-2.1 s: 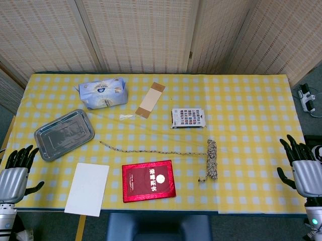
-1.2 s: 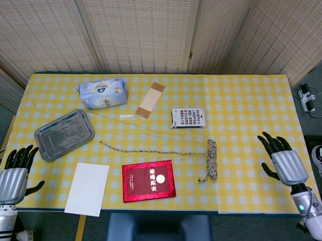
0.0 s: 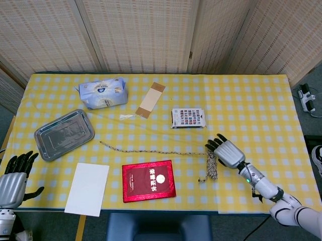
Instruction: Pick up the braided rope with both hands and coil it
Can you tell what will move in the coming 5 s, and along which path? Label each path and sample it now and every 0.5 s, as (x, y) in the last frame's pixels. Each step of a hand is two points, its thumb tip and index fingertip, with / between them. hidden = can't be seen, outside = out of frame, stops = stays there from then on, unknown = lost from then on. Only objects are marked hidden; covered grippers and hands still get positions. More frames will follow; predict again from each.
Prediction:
braided rope: (194, 157) (195, 158) (195, 159) (194, 159) (191, 158) (189, 157) (187, 157) stops
left robot hand: (44, 187)/(38, 153) (44, 188)/(38, 154) (43, 189)/(38, 155) (43, 189)/(38, 155) (50, 183)/(47, 152) (72, 170)/(75, 148) (101, 160)/(105, 147) (118, 157)/(121, 148) (125, 156)/(126, 151) stops
right robot hand: (219, 159)/(205, 146) (219, 159)/(209, 148) (219, 160)/(210, 150) (217, 159)/(208, 150) (216, 158)/(208, 149) (216, 157)/(209, 148) (212, 155)/(205, 146) (209, 153)/(201, 146) stops

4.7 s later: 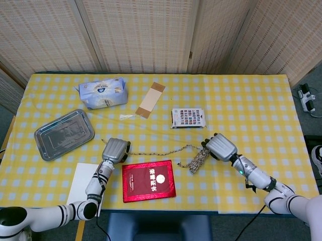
braided rope: (185, 156) (185, 156) (185, 156) (186, 151) (183, 151) (174, 145) (156, 135) (143, 132) (145, 124) (145, 114) (148, 112)
left robot hand: (127, 155)/(127, 152) (125, 155)/(125, 152) (125, 155)/(126, 153) (126, 153)/(127, 150) (124, 139)/(125, 136) (129, 129)/(130, 126) (131, 122)/(132, 119) (136, 119)/(137, 116) (146, 129)/(148, 126) (148, 139)/(150, 136) (136, 138)/(138, 135)
right robot hand: (210, 153)/(203, 145) (210, 153)/(203, 145) (210, 153)/(203, 145) (212, 148)/(205, 140) (209, 150)/(202, 141) (194, 145)/(188, 136) (172, 136)/(169, 126) (155, 135)/(153, 123) (155, 132)/(148, 115) (152, 120)/(151, 105) (155, 115)/(157, 102)

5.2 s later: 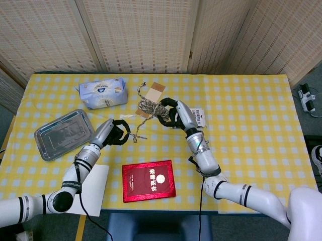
braided rope: (150, 113) (152, 132) (145, 139) (141, 135) (141, 118) (144, 110) (150, 112) (155, 121) (164, 131) (169, 132) (177, 131)
left robot hand: (128, 134)/(129, 132) (112, 120)/(113, 117) (117, 114)/(118, 111) (128, 118)/(129, 116) (126, 126)/(127, 124) (123, 133)/(124, 130) (116, 130)/(117, 128) (114, 131)/(118, 122) (107, 132)/(103, 101) (78, 132)/(71, 101) (53, 156)/(47, 128)
right robot hand: (158, 116)/(160, 103) (167, 139)/(164, 126) (159, 146)/(155, 134) (152, 142)/(150, 130) (150, 127)/(150, 114) (153, 118)/(155, 105) (161, 120)/(162, 107) (167, 127)/(167, 114) (173, 134)/(171, 122) (178, 134)/(176, 123) (187, 134)/(184, 122)

